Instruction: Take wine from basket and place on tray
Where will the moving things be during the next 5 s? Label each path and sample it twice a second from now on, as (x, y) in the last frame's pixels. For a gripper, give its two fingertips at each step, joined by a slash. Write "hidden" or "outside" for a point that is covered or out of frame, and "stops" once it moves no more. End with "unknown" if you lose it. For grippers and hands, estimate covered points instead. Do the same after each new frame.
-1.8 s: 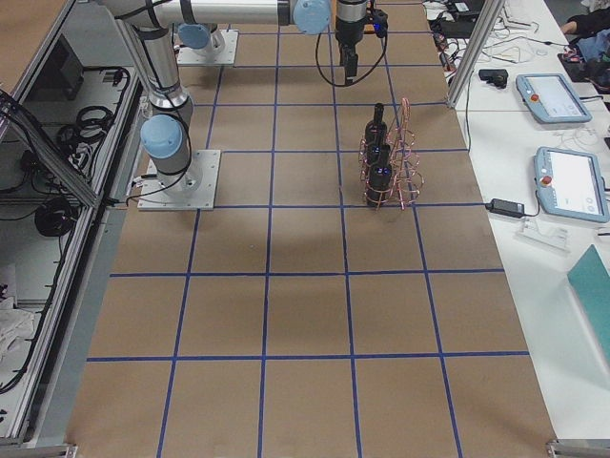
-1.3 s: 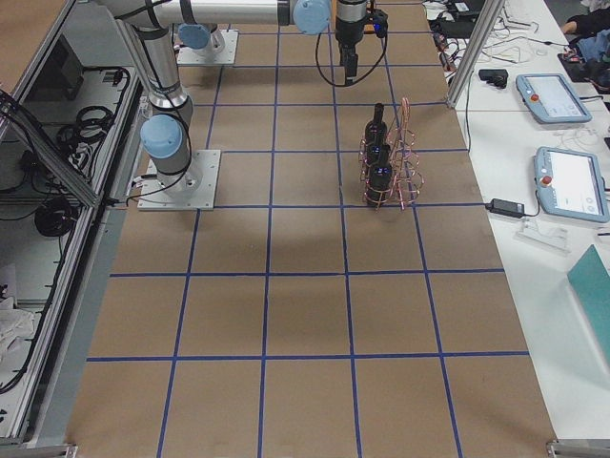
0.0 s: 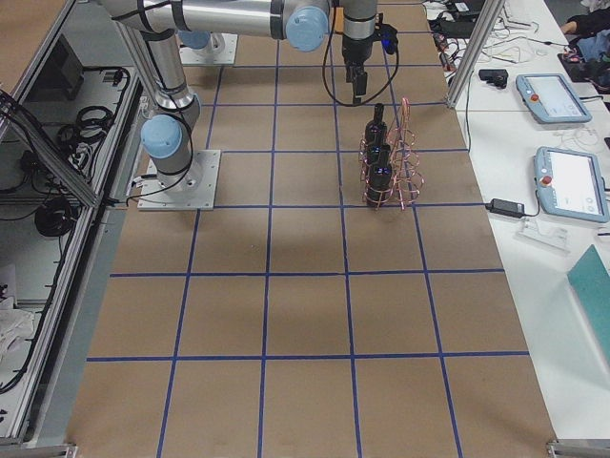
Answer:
dark wine bottle: (378, 159) (378, 159) (378, 159) (378, 159) (378, 159) (378, 159) (378, 159) (378, 159) (379, 155) (369, 138) (357, 120)
robot's right gripper: (350, 81)/(356, 100) (365, 99)/(374, 119) (371, 114)/(380, 132) (376, 125)/(385, 141) (380, 127)/(387, 142) (381, 128)/(386, 140) (381, 129)/(386, 139) (382, 131)/(386, 138) (383, 129)/(387, 136) (383, 111)/(386, 118) (365, 84)/(368, 91)

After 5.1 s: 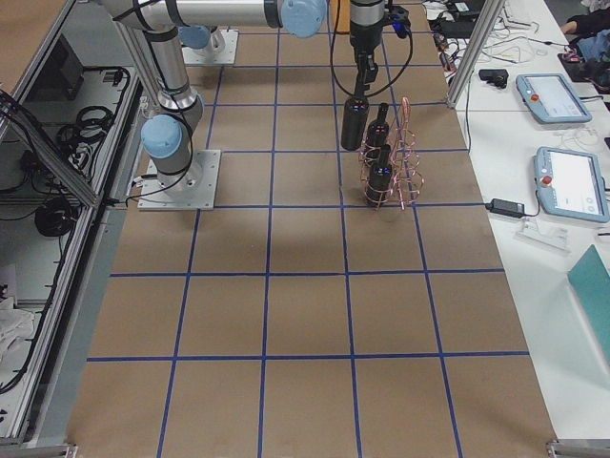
dark wine bottle: (356, 117) (342, 90) (338, 74) (334, 67) (327, 67) (322, 68) stops
robot's right gripper: (362, 81)/(365, 88) (349, 56)/(350, 62) (345, 41)/(345, 47) (340, 38)/(339, 44) (330, 40)/(329, 45) (328, 41)/(327, 46) (325, 43)/(324, 49) (327, 28)/(325, 43) (344, 29)/(342, 46) (359, 48)/(360, 65) (356, 58)/(360, 74)

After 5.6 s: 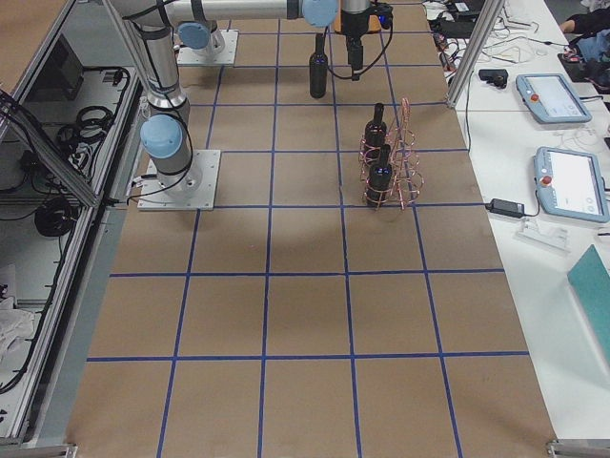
robot's right gripper: (353, 65)/(357, 80) (351, 68)/(355, 85) (346, 73)/(350, 91) (346, 70)/(349, 88) (346, 70)/(350, 88) (347, 70)/(350, 89) stops

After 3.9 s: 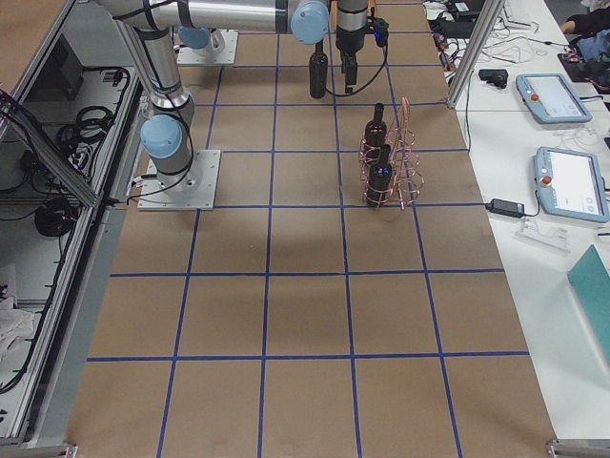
robot's left gripper: outside outside outside outside outside outside outside/(323, 2) (322, 20)/(321, 32) (315, 36)/(314, 50) (314, 39)/(312, 52) (316, 42)/(315, 53)

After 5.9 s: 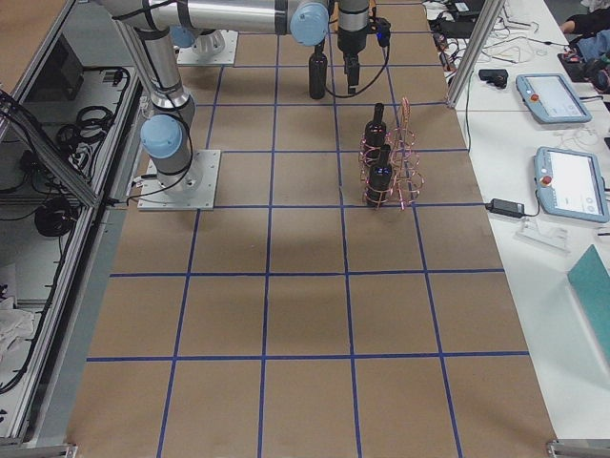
dark wine bottle: (318, 71) (322, 64) (325, 60) hidden hidden hidden hidden hidden hidden hidden hidden
robot's left gripper: (315, 47)/(315, 52) (317, 44)/(316, 49) (325, 30)/(325, 34) outside outside outside outside outside outside outside outside

